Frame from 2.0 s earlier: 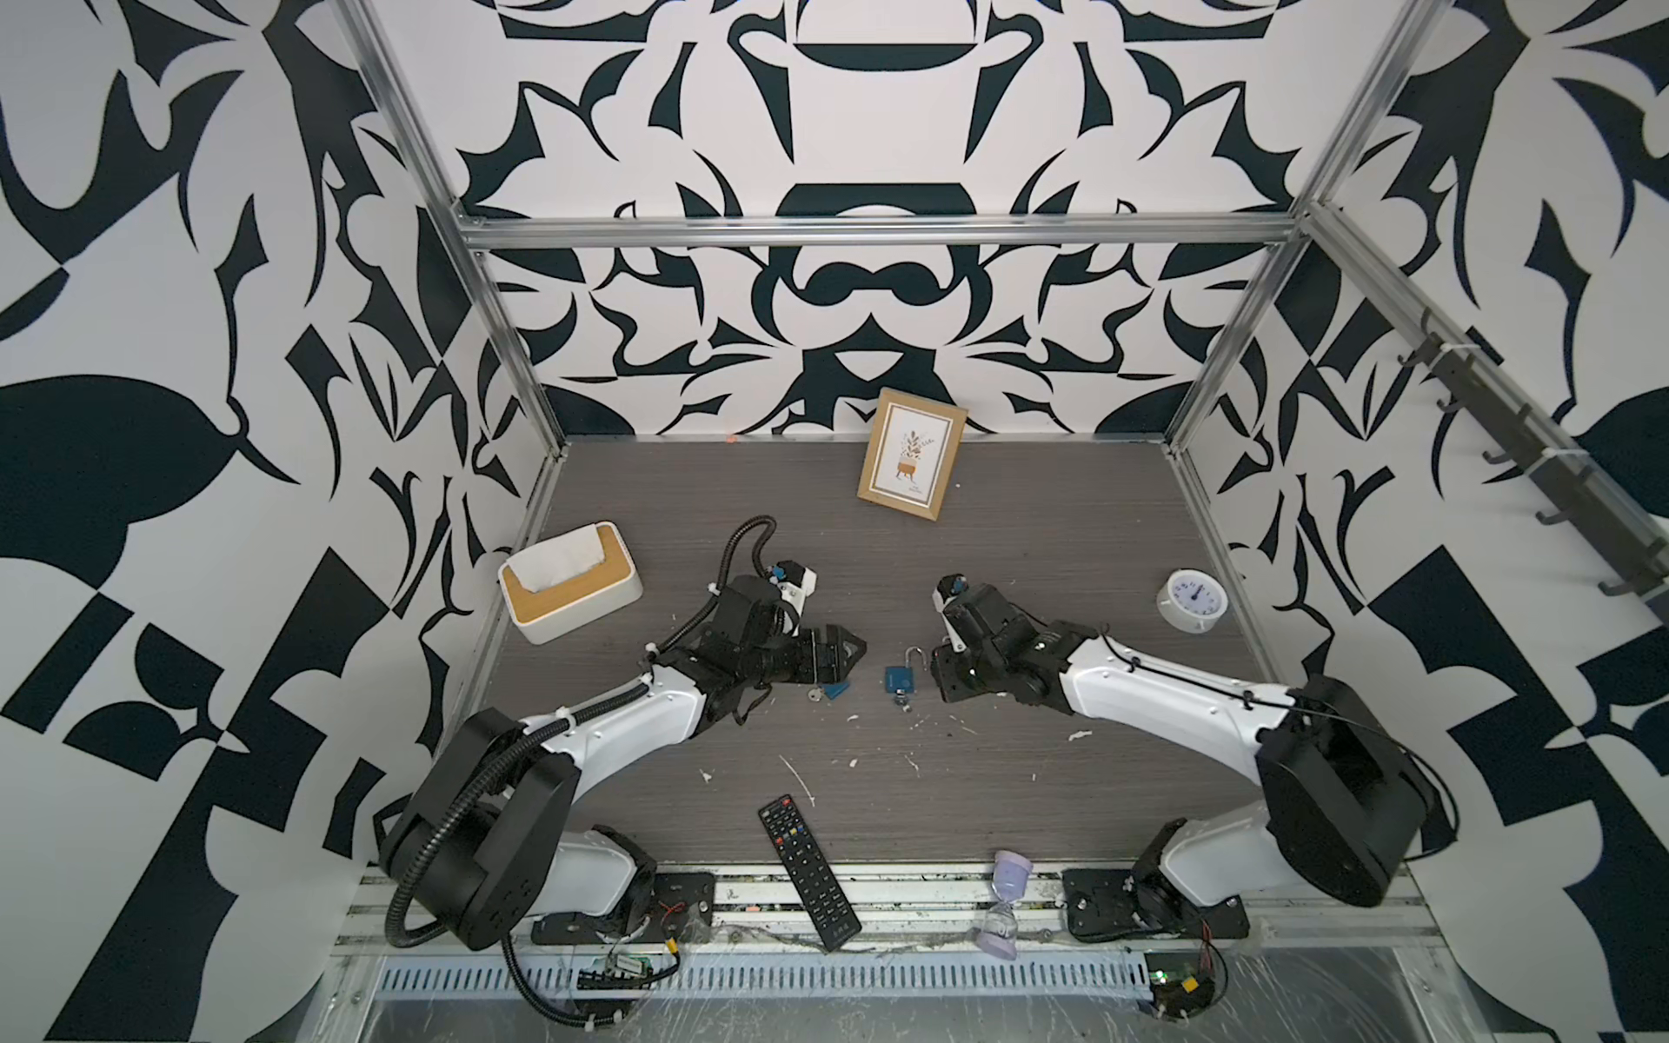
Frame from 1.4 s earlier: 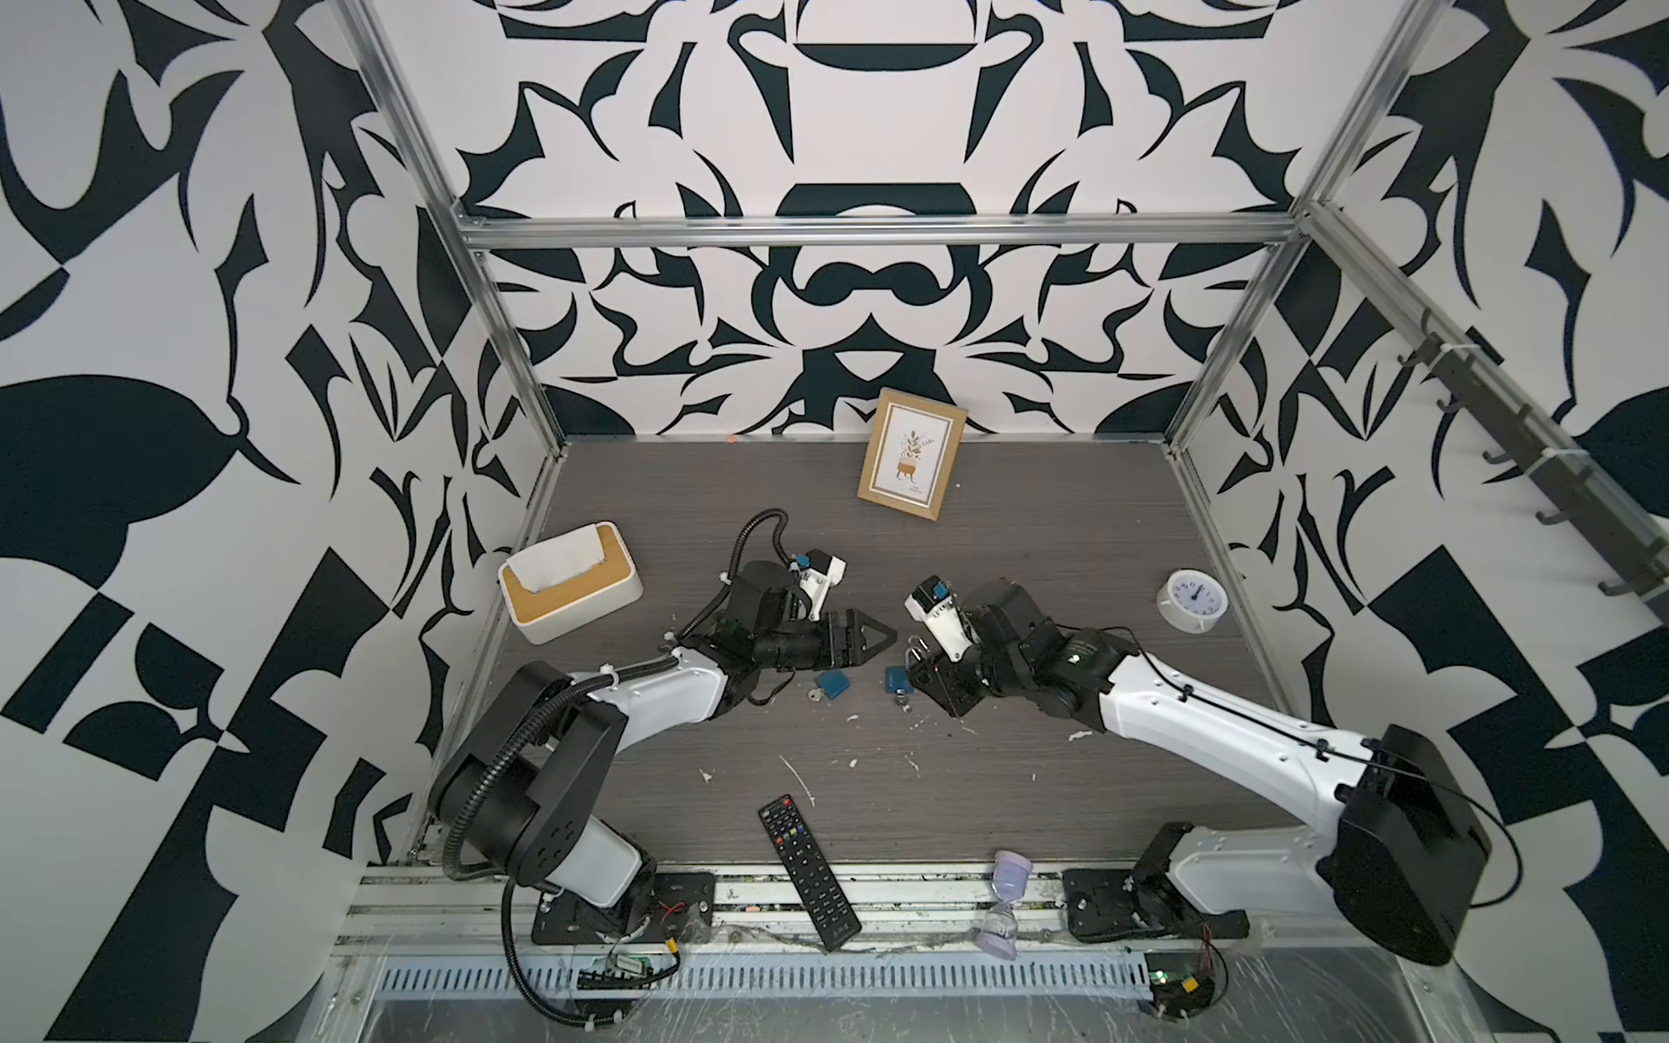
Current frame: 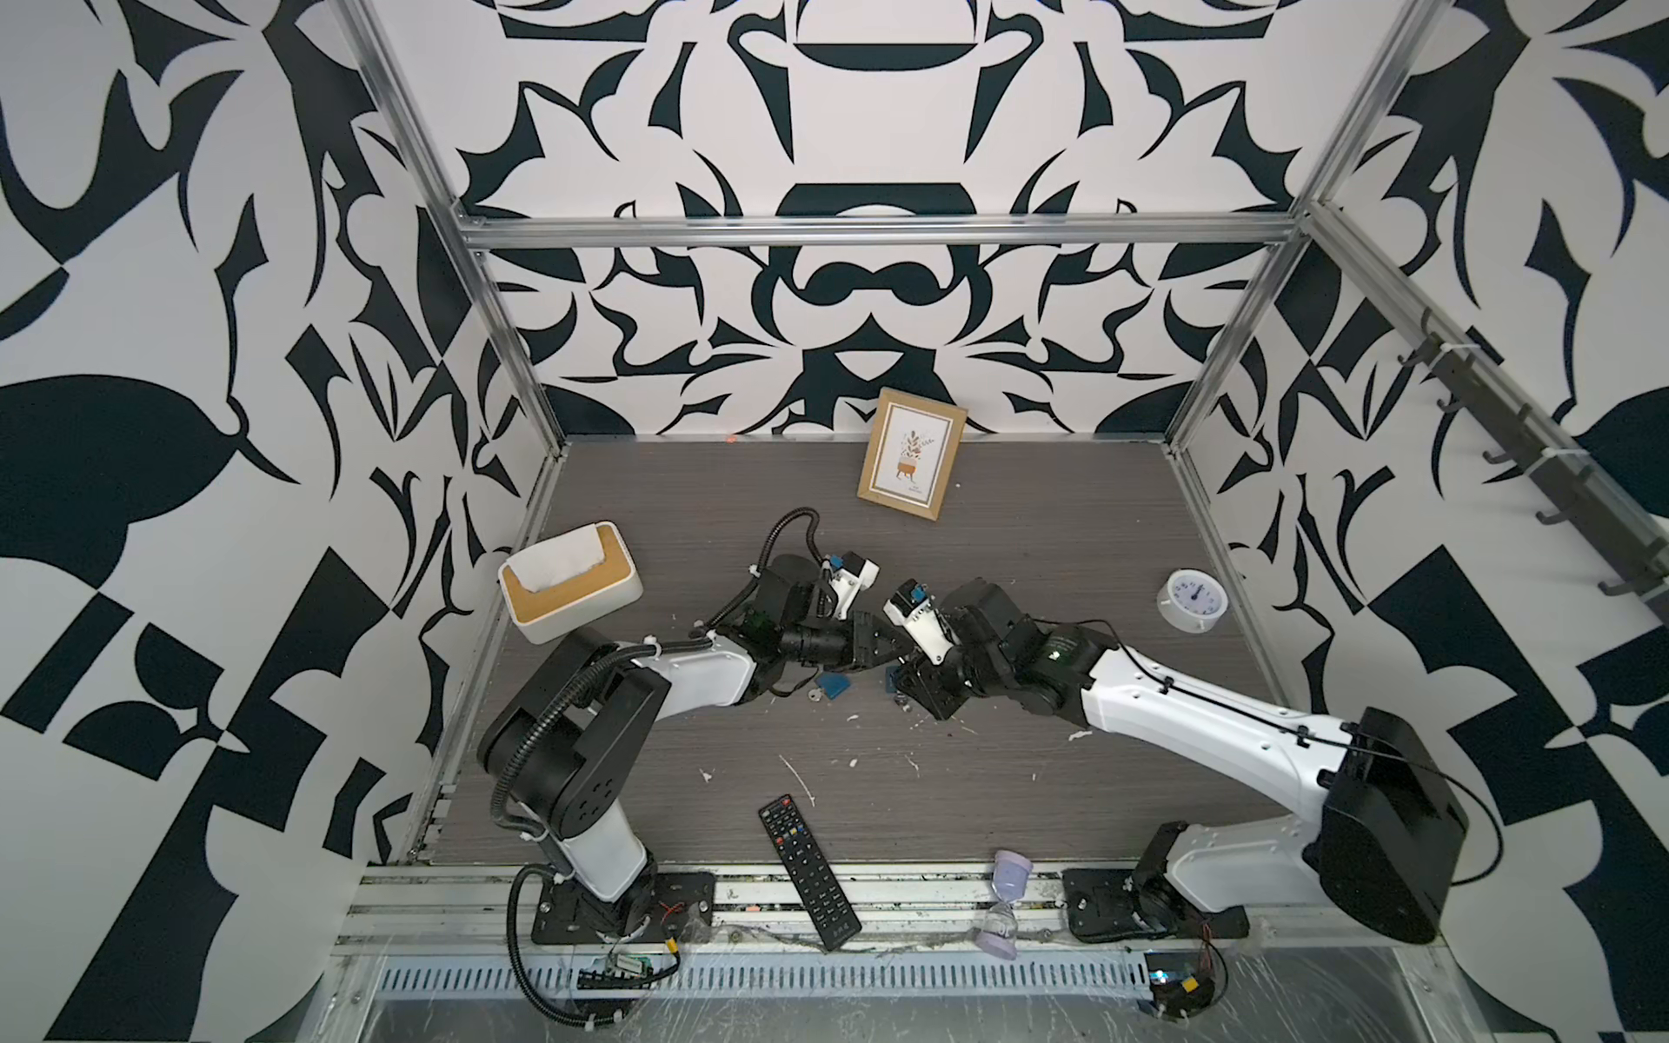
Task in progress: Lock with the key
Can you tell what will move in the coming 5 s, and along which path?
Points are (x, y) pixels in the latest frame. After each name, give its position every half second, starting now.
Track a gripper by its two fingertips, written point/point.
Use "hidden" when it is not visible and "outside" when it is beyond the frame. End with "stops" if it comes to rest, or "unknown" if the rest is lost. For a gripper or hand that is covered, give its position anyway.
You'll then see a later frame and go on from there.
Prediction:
black padlock: hidden (903, 653) (888, 634) (893, 625) (901, 621) (923, 610) (928, 613) (923, 606) stops
robot's left gripper: (909, 649)/(914, 648) (899, 635)/(901, 634) (881, 612)/(882, 610) (885, 610)/(885, 607) (890, 610)/(891, 607) (886, 596)/(900, 556) (883, 572)/(903, 579) (900, 578)/(905, 583) (903, 583)/(907, 586) stops
robot's right gripper: (895, 683)/(910, 670) (907, 650)/(937, 630) (929, 631)/(952, 609) (900, 634)/(919, 609) (895, 632)/(902, 623) (926, 613)/(930, 609) (936, 606)/(938, 609) (928, 598)/(930, 602) stops

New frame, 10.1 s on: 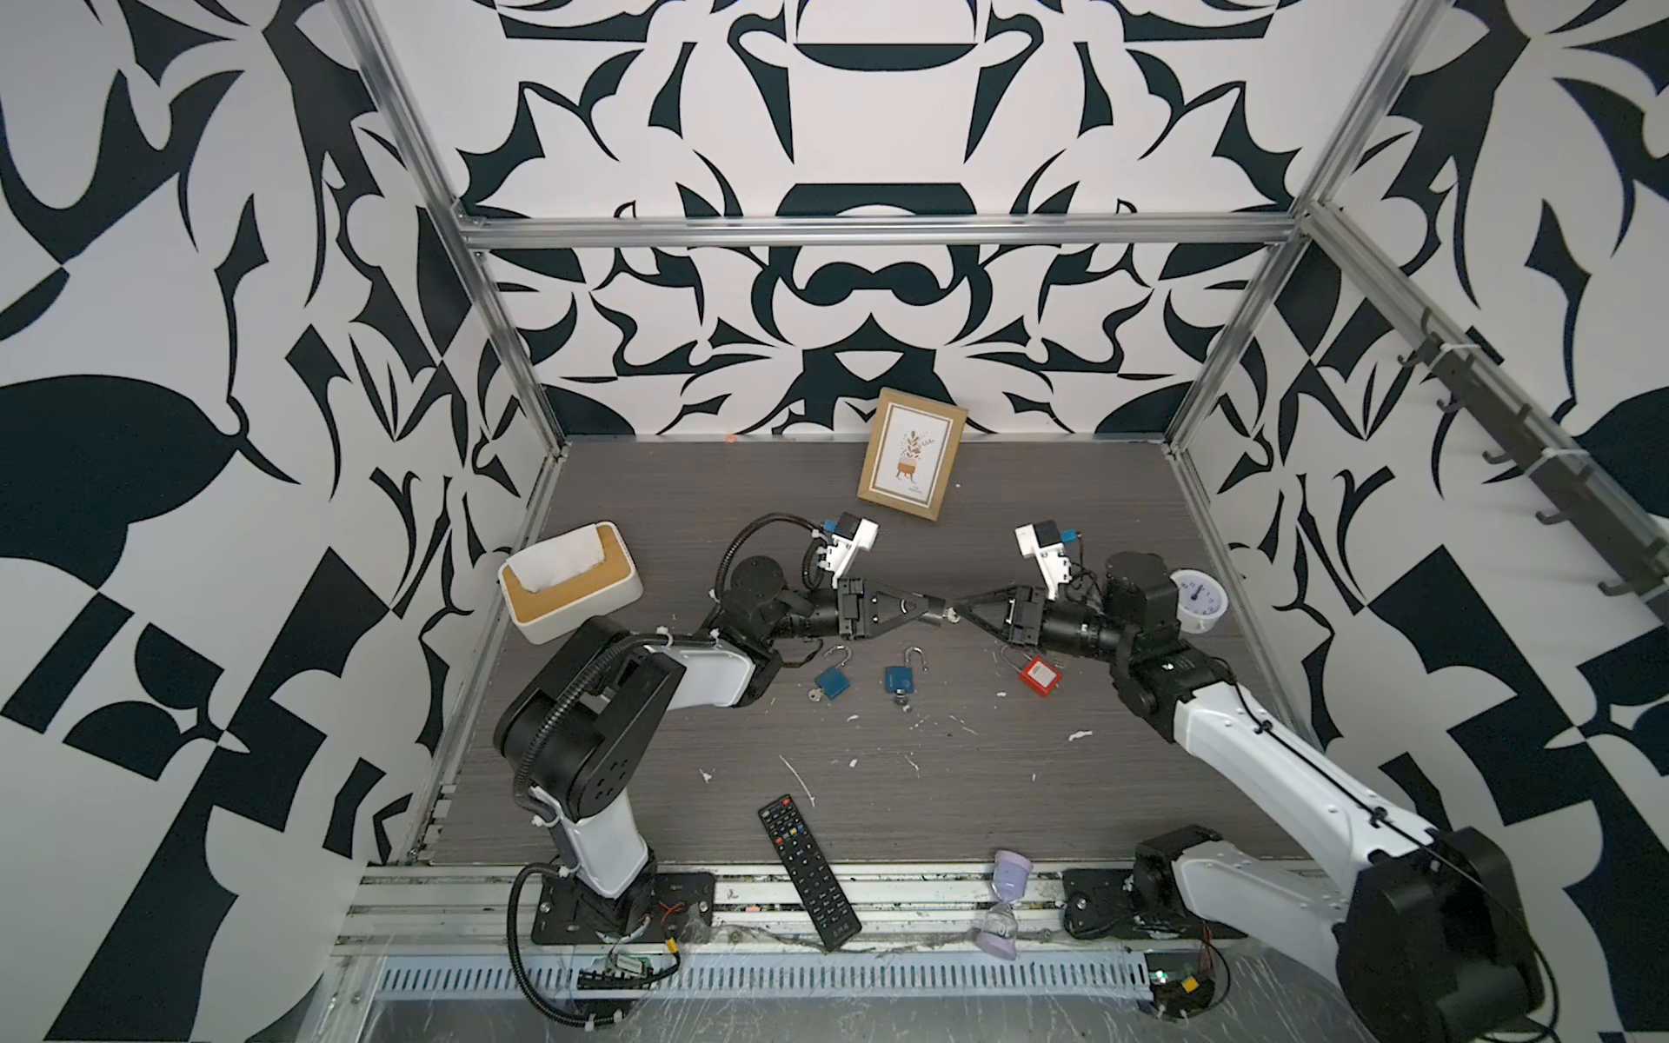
black padlock: (928, 608) (926, 605) (926, 604) (923, 601) (913, 597) (925, 612) (922, 637) (931, 647) (952, 658) (967, 670) (975, 678)
robot's left gripper: (927, 606)/(927, 605) (926, 605)/(927, 604) (926, 603)/(927, 602) (925, 602)/(926, 601) (911, 598)/(912, 597) (920, 612)/(925, 612) (916, 640)/(921, 640) (936, 645)/(941, 647) (953, 647)/(958, 651) (974, 695)/(978, 700) (976, 673)/(980, 678)
robot's right gripper: (955, 605)/(959, 608) (951, 604)/(953, 606) (948, 608)/(949, 610) (948, 613)/(948, 613) (968, 612)/(969, 613) (973, 663)/(973, 663) (995, 662)/(996, 663) (995, 663)/(1000, 668) (1012, 648)/(1027, 661) (1029, 658)/(1044, 670) (1028, 659)/(1043, 671)

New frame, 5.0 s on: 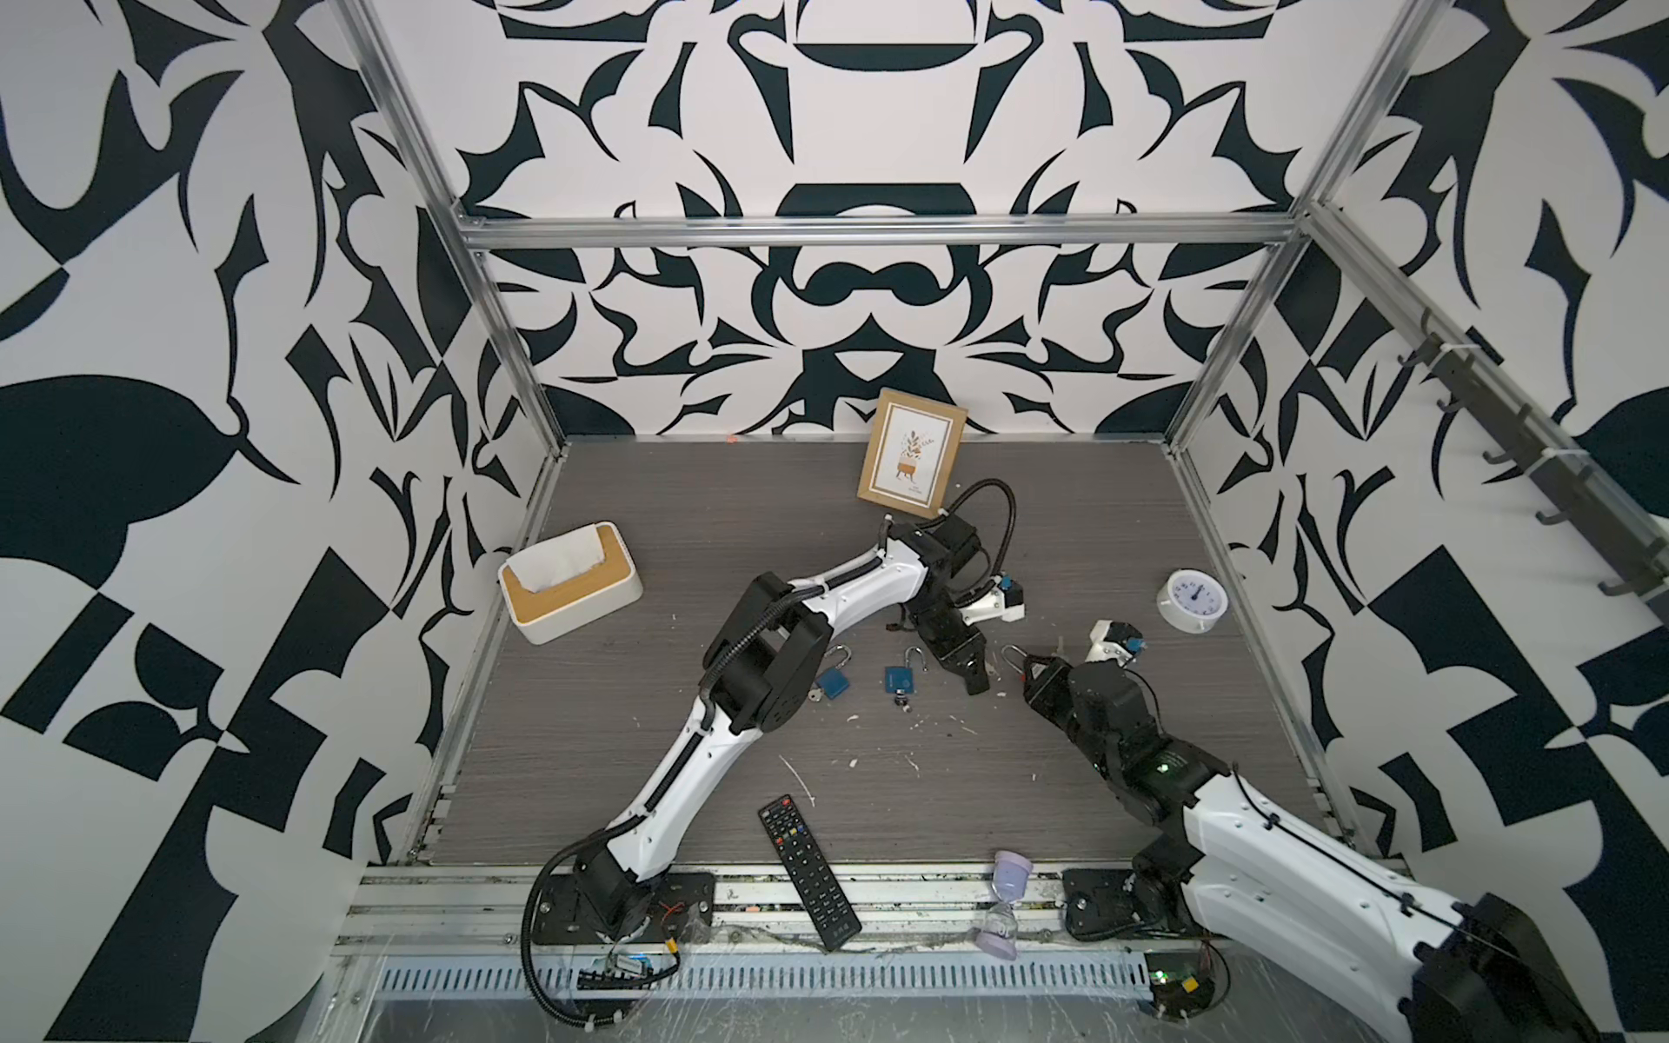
blue padlock: (900, 678) (900, 678) (900, 678) (900, 678) (900, 678) hidden hidden hidden (889, 641) hidden hidden
robot's left gripper: (976, 673)/(980, 678) (953, 628)/(971, 653) (879, 530)/(931, 568) (798, 626)/(856, 643) (775, 646)/(818, 642) (781, 643)/(822, 641) (782, 644)/(823, 642) (783, 647)/(824, 645) (817, 618)/(849, 613) (855, 634)/(879, 628) (873, 634)/(884, 631)
robot's right gripper: (1028, 659)/(1043, 671) (1018, 666)/(1035, 677) (992, 655)/(1011, 665) (932, 663)/(971, 667) (881, 653)/(922, 653) (881, 673)/(919, 670) (884, 678)/(916, 676) (885, 680)/(910, 678) (876, 666)/(896, 653) (880, 674)/(896, 654) (870, 680)/(885, 659)

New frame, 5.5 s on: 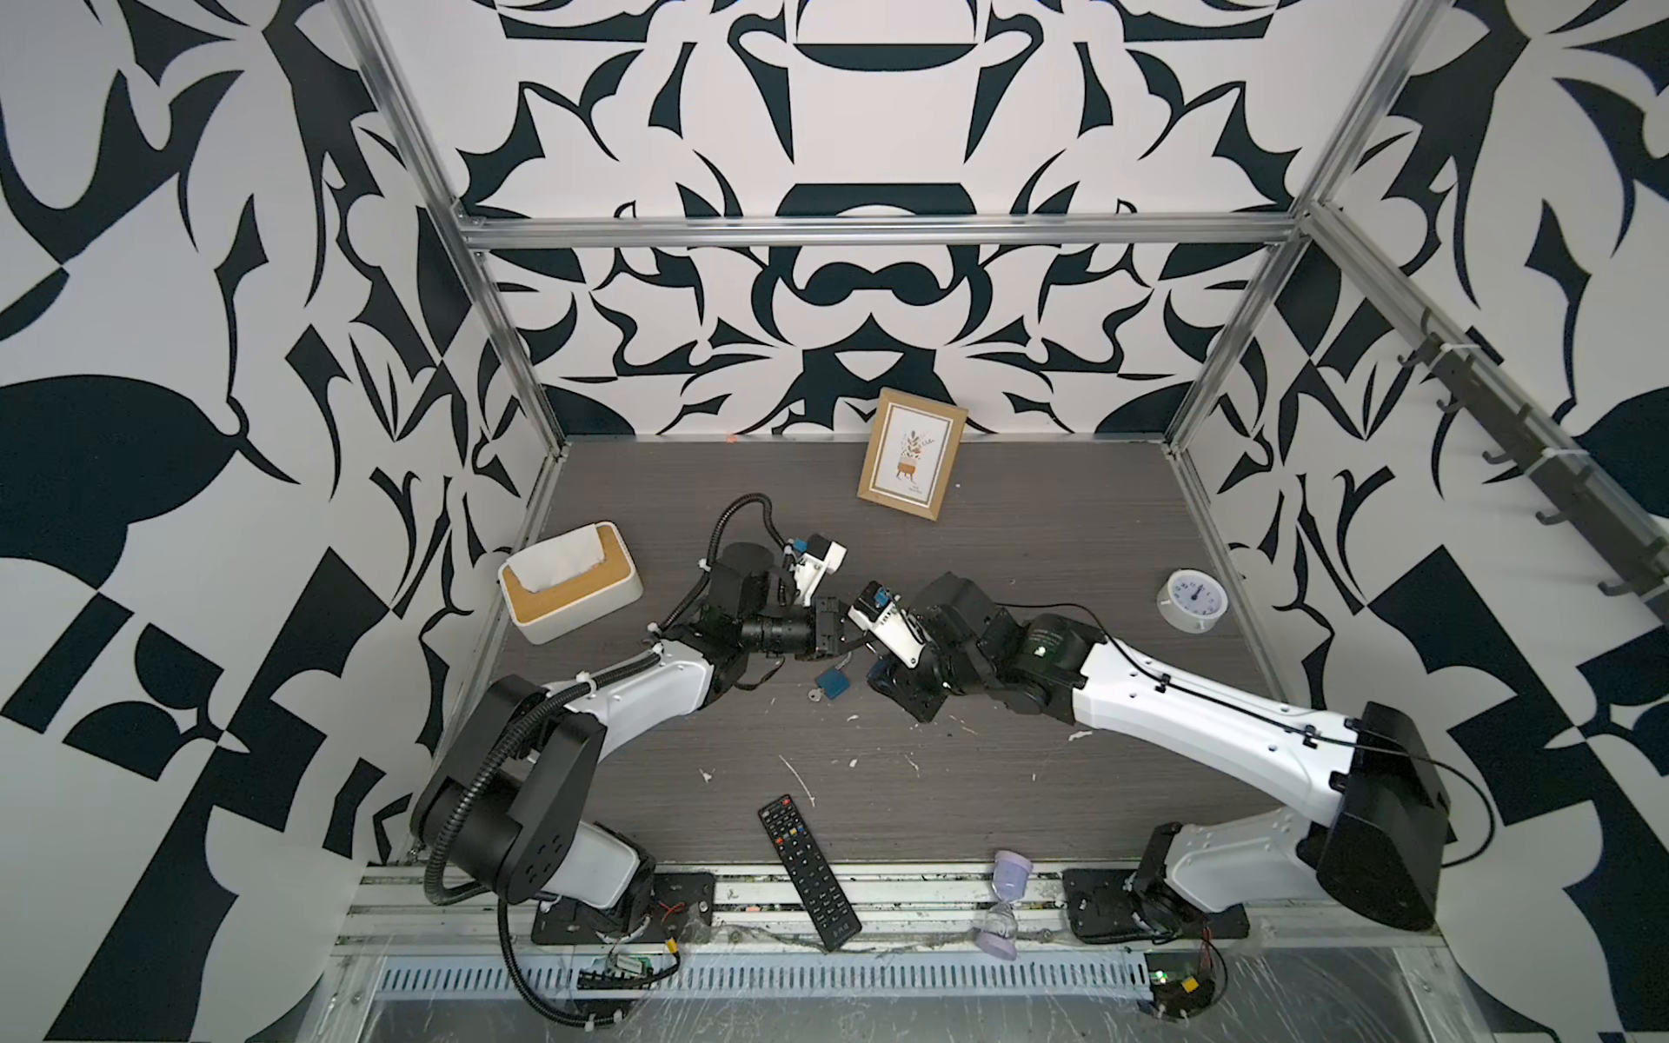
robot's left gripper: (884, 632)/(886, 632) (883, 628)/(885, 627) (888, 600)/(889, 599) (890, 584)/(890, 582) (892, 580)/(892, 577) (891, 585)/(891, 582) (892, 585)/(892, 582) (892, 585)/(892, 582) (884, 579)/(884, 555) (866, 573)/(880, 564) (900, 584)/(903, 582)
robot's right gripper: (873, 680)/(889, 659) (870, 661)/(902, 632) (937, 620)/(963, 630) (931, 637)/(948, 622) (916, 626)/(934, 605) (904, 614)/(914, 601) (903, 615)/(908, 608) (900, 620)/(908, 610) (906, 624)/(911, 619) (923, 609)/(926, 612) (920, 594)/(922, 599)

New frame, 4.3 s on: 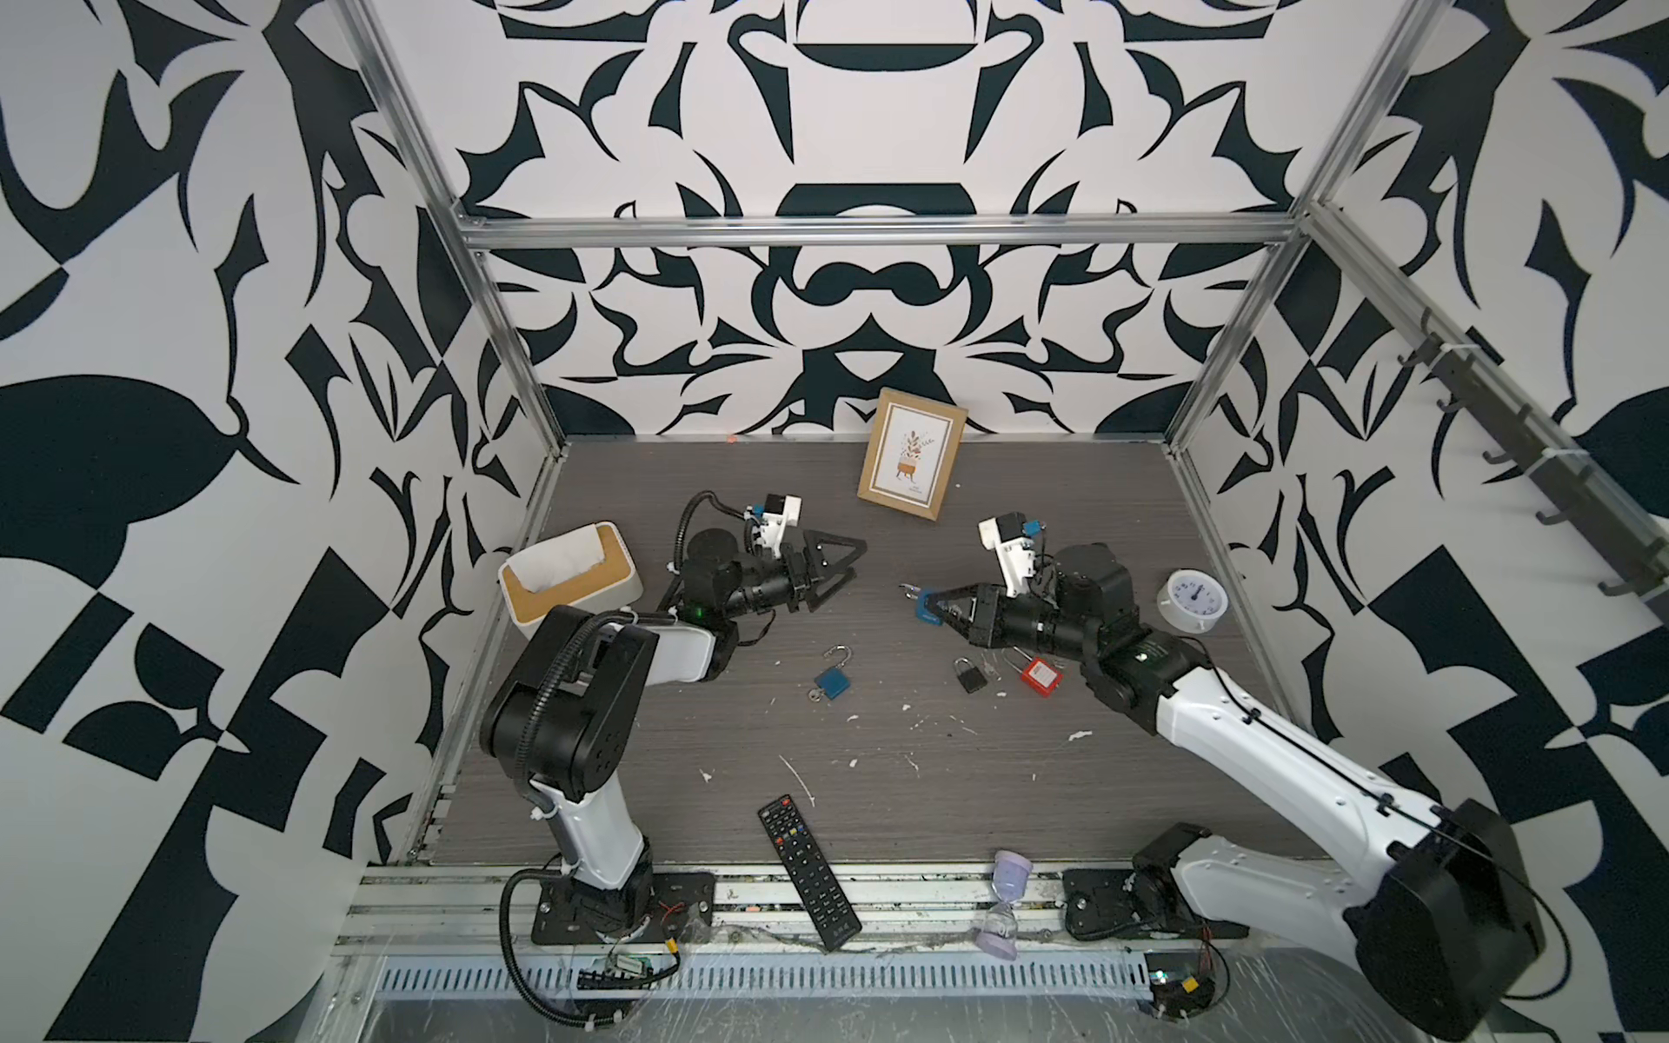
robot's left gripper: (856, 571)/(867, 547) (897, 586)/(905, 584) (900, 584)/(902, 582) (900, 592)/(900, 592) (912, 606)/(913, 606) (921, 599)/(922, 599) (925, 593)/(926, 593) (923, 589)/(924, 589) (931, 608)/(932, 608) (930, 635)/(930, 635) (924, 642)/(925, 642)

